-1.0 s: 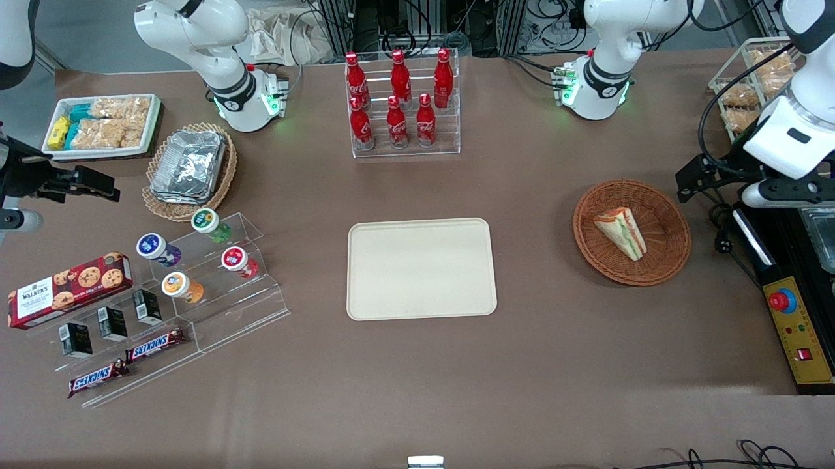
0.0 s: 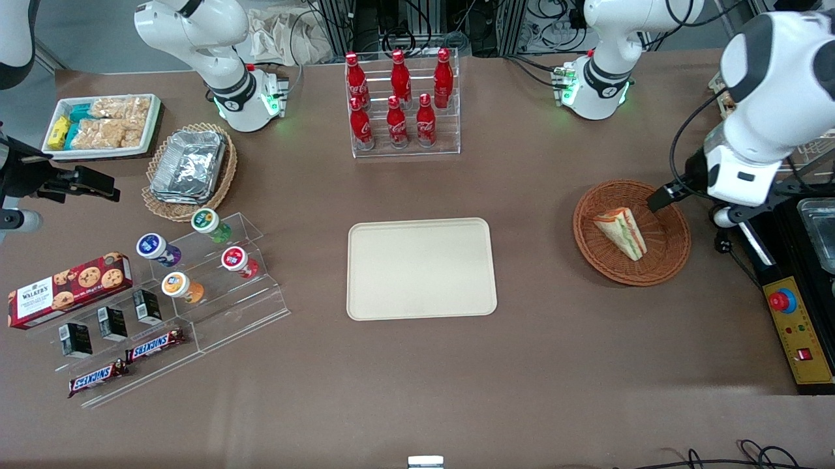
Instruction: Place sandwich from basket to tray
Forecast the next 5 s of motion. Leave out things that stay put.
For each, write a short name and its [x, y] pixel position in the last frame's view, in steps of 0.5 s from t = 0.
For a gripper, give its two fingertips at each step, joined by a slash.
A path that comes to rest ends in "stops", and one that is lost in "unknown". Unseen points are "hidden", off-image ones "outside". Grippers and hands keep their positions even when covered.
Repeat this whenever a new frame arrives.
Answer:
triangular sandwich: [622, 233] [622, 233] [622, 233] [622, 233] [634, 231] [651, 214] [596, 219] [503, 252] [477, 268] stops
gripper: [651, 210]/[689, 191] [626, 224]/[652, 203] [613, 238]/[635, 218] [614, 240]/[628, 227] [627, 237]/[633, 231] [661, 211]/[669, 206] [585, 206]/[595, 203] [491, 236]/[500, 236] [468, 261]/[476, 261] [457, 262]/[480, 263] [473, 268]/[511, 262]

